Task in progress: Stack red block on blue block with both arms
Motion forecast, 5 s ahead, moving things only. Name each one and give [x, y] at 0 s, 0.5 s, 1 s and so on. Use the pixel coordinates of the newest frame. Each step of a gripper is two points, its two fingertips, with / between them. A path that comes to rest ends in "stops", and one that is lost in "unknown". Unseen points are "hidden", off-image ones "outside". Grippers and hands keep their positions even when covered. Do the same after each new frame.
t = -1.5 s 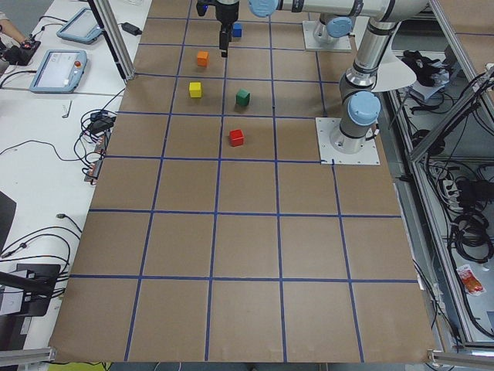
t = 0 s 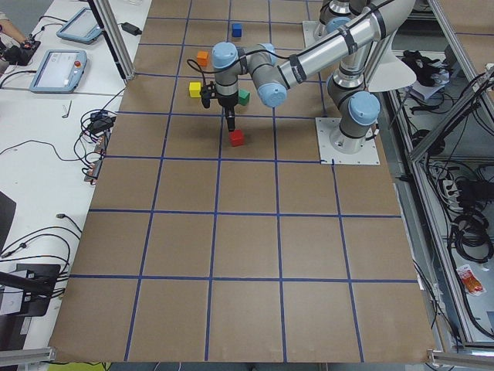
red block: [236, 138] [236, 138] [234, 122] [231, 105] [229, 88] [226, 72] [223, 72] stops
left gripper: [232, 131]/[230, 120] [239, 142]/[236, 131] [236, 127]/[234, 118] [233, 109]/[231, 101] [230, 91]/[229, 85] [226, 76]/[226, 70] [223, 76]/[223, 69] [220, 77]/[219, 70] [215, 73]/[215, 64] [215, 68]/[215, 58] [222, 62]/[222, 53]

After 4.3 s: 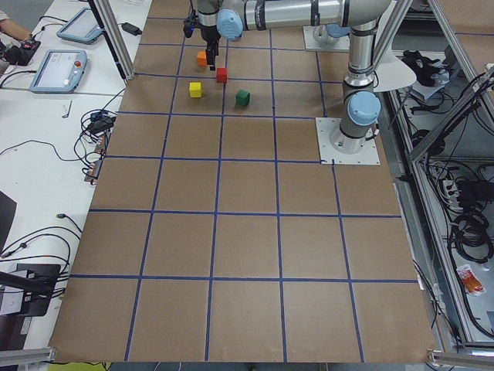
left gripper: [212, 70]/[212, 60] [219, 65]/[219, 55] [224, 60]/[223, 51] stops
right gripper: outside outside [229, 43]/[228, 36] [227, 47]/[226, 39] [225, 66]/[224, 57] [224, 73]/[223, 65] [224, 78]/[222, 70] [222, 73]/[221, 66] [222, 64]/[221, 58] [223, 45]/[223, 40] [225, 27]/[224, 21]

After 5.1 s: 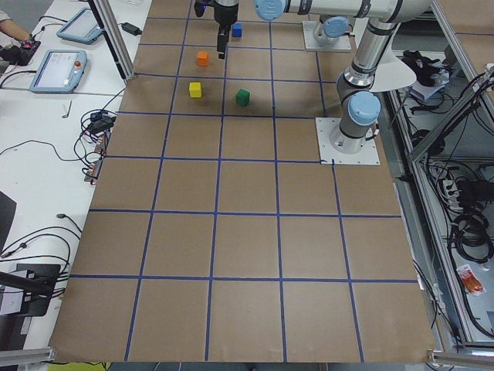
right gripper: [225, 22]/[225, 17] outside outside outside [239, 24]/[238, 18] [239, 25]/[238, 17] outside outside outside outside outside

